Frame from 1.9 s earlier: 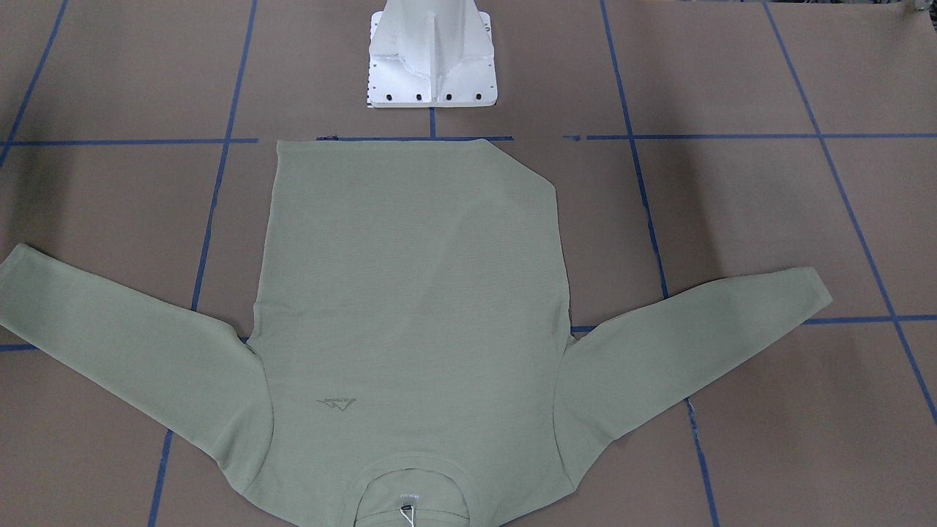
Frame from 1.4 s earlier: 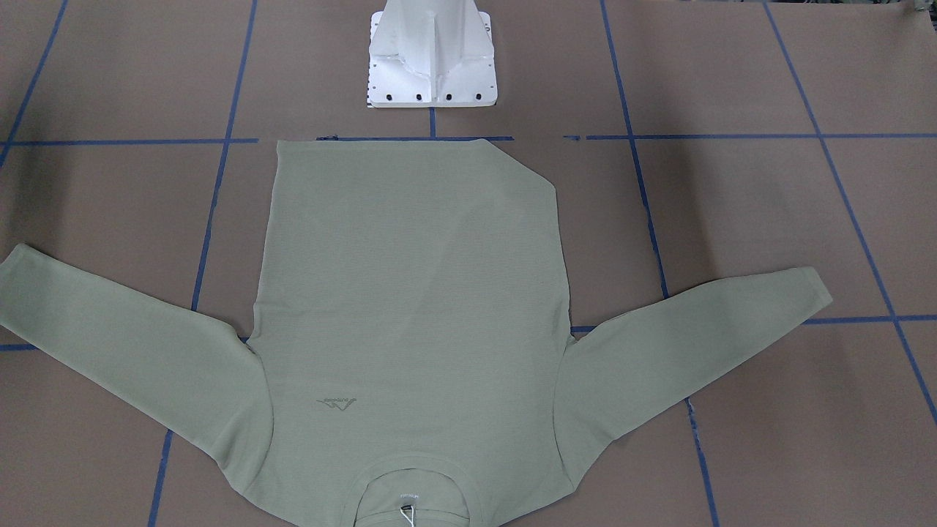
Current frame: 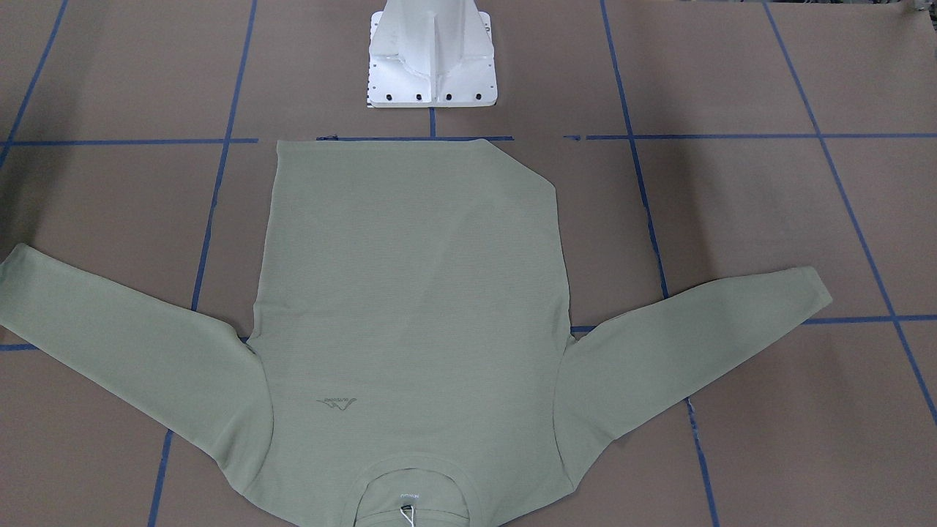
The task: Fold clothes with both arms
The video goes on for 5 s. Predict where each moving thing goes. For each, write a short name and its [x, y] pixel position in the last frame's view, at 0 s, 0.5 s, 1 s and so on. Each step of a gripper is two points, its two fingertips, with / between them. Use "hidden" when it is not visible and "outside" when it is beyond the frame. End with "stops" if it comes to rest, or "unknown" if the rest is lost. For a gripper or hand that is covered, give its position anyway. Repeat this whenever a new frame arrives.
green long-sleeve shirt: [410, 343] [410, 343] [410, 343] [410, 343] [410, 343] [413, 343] [420, 344] [436, 345] stops
robot's left gripper: outside outside outside outside outside outside/[934, 204] outside/[934, 203] outside/[933, 203] outside/[933, 203] outside/[930, 202] [921, 225]/[875, 210]
robot's right gripper: outside outside outside outside outside [20, 284]/[18, 284] [188, 292]/[186, 291] [424, 320]/[422, 320] [543, 331]/[541, 330] [565, 338]/[559, 337] [595, 327]/[548, 323]

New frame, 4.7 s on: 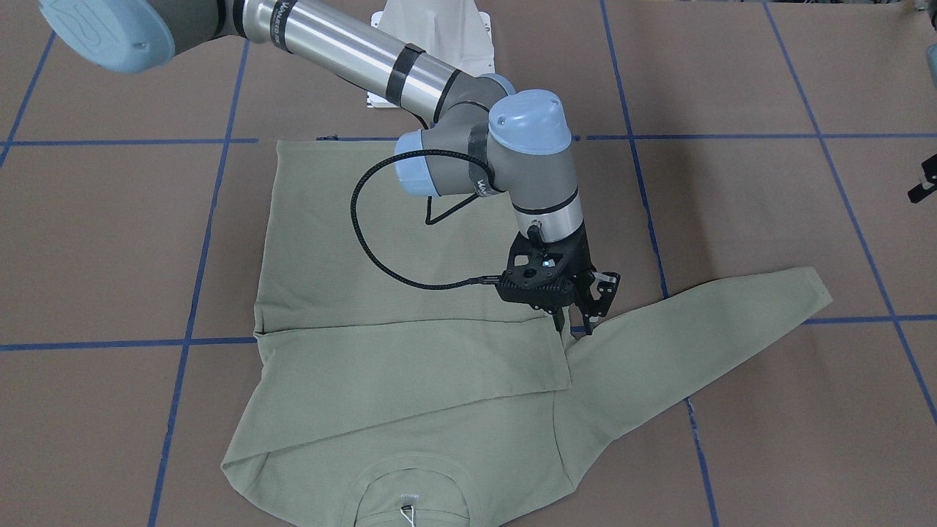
green long-sleeve shirt: [442, 346] [442, 346] [442, 346] [442, 346] [442, 346] [442, 346] [442, 346] [441, 346] [435, 345] [424, 345] [413, 344]
robot's left gripper: outside/[912, 200] [894, 242]/[850, 232] [853, 285]/[811, 281] [841, 300]/[804, 297] [836, 299]/[804, 297] [833, 297]/[806, 296] [825, 297]/[811, 297] [804, 293]/[803, 293] [724, 260]/[723, 260] [472, 222]/[471, 222] [314, 279]/[313, 279]
robot's right gripper: [586, 333]/[565, 331] [562, 320]/[505, 315] [415, 293]/[365, 294] [344, 285]/[295, 286] [340, 284]/[292, 286] [342, 283]/[294, 285] [342, 283]/[294, 285] [338, 282]/[290, 284] [240, 285]/[192, 286] [116, 281]/[69, 282] [70, 267]/[24, 269]

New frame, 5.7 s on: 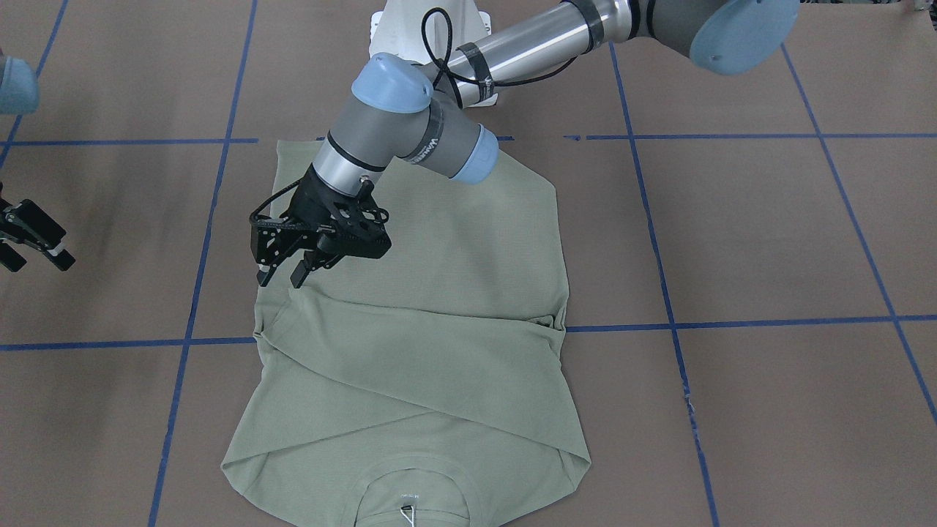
robot's left gripper: [292, 286]/[265, 284] [350, 237]/[299, 228] [432, 201]/[388, 189] [474, 182]/[432, 171] [489, 179]/[447, 168] [493, 181]/[451, 171] [494, 182]/[452, 171] [497, 182]/[455, 172] [499, 180]/[457, 170] [502, 179]/[460, 169] [515, 171]/[480, 172]
robot's right gripper: [68, 267]/[22, 268] [93, 261]/[49, 262] [169, 229]/[132, 227] [250, 174]/[218, 169] [288, 146]/[257, 139] [290, 144]/[262, 136] [299, 145]/[274, 138] [294, 149]/[278, 144] [289, 150]/[275, 146] [283, 148]/[282, 147] [290, 137]/[290, 136]

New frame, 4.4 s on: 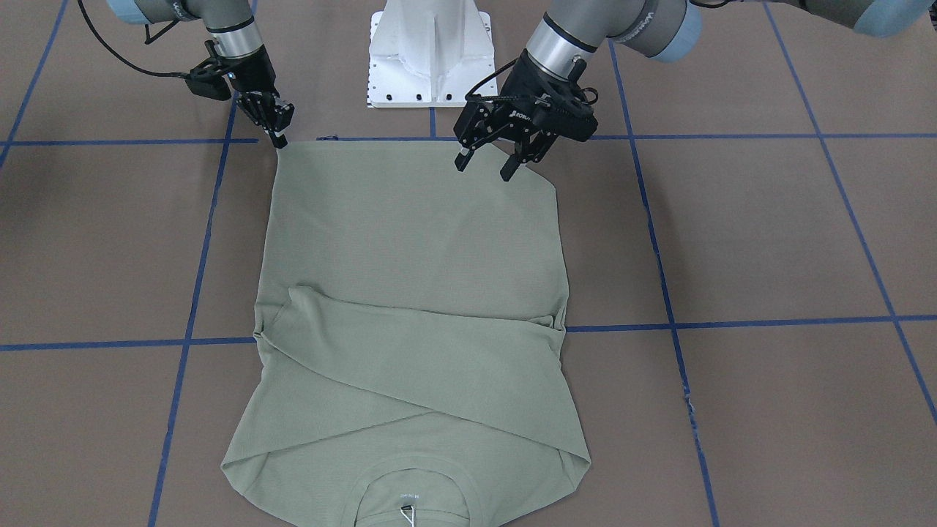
robot's left gripper: [502, 179]/[460, 169] [513, 173]/[478, 173] [537, 163]/[506, 171] [537, 154]/[508, 163] [529, 152]/[504, 160] [523, 151]/[499, 158] [519, 155]/[498, 161] [514, 158]/[499, 162] [502, 157]/[502, 157] [500, 145]/[500, 145] [497, 140]/[497, 140]
robot's right gripper: [283, 148]/[281, 148] [289, 138]/[289, 138] [294, 131]/[294, 131] [292, 133]/[291, 133] [292, 134]/[291, 134] [291, 134]/[291, 134] [291, 135]/[290, 135] [289, 135]/[289, 135] [287, 136]/[286, 136] [269, 130]/[268, 130] [252, 129]/[251, 129]

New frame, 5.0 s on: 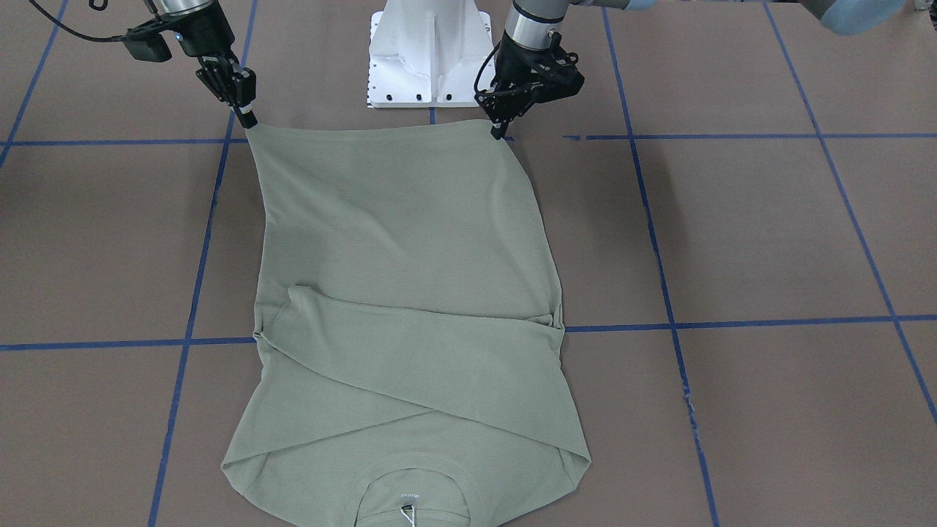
green long-sleeve shirt: [404, 337] [408, 362] [410, 380] [411, 398] [411, 409] stops
robot's left gripper: [497, 139]/[496, 139] [506, 187]/[505, 187] [524, 267]/[524, 267] [543, 372]/[543, 372] [554, 415]/[554, 416] [556, 431]/[552, 433] [573, 435]/[547, 443] [567, 424]/[542, 431] [564, 418]/[538, 424] stops
robot's right gripper: [252, 128]/[252, 128] [249, 179]/[248, 179] [225, 294]/[225, 294] [198, 403]/[198, 403] [207, 447]/[206, 447] [209, 458]/[208, 457] [219, 462]/[205, 453] [238, 383]/[222, 375] [260, 324]/[241, 313] [271, 314]/[249, 303] [276, 310]/[252, 298]

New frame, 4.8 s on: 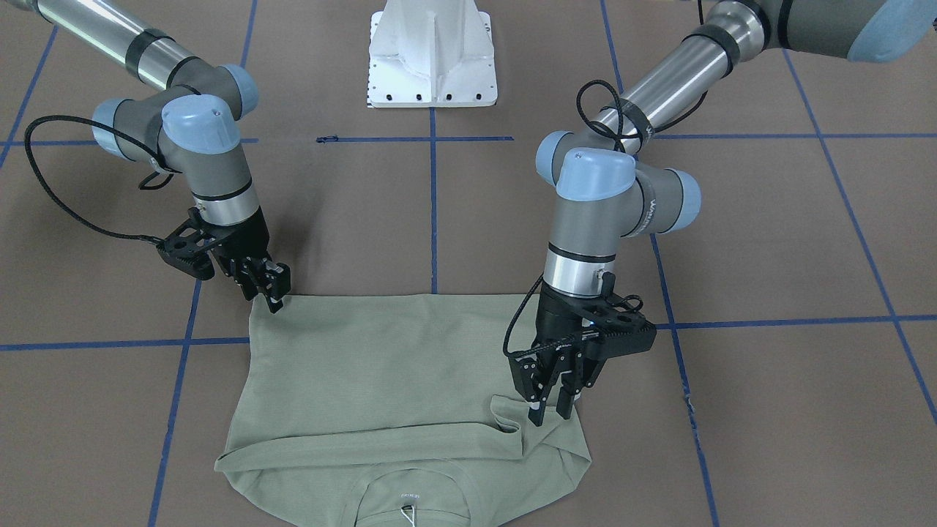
green long-sleeve shirt: [410, 410] [410, 410] [402, 399] [379, 367] [356, 336] [337, 293] [322, 243] [309, 196] stops
robot's left gripper: [562, 416]/[536, 423] [562, 416]/[536, 422] [560, 415]/[534, 421] [561, 415]/[535, 422] [557, 391]/[532, 395] [516, 325]/[493, 326] [489, 272]/[467, 272] [469, 236]/[447, 238] [477, 220]/[453, 226] [478, 206]/[453, 214] [471, 212]/[462, 215]
robot's right gripper: [276, 311]/[253, 299] [273, 310]/[249, 297] [271, 307]/[252, 297] [266, 298]/[265, 297] [243, 215]/[242, 215] [269, 103]/[268, 103] [283, 51]/[282, 50] [293, 33]/[274, 26] [285, 74]/[249, 57] [292, 114]/[257, 96] [294, 123]/[259, 105]

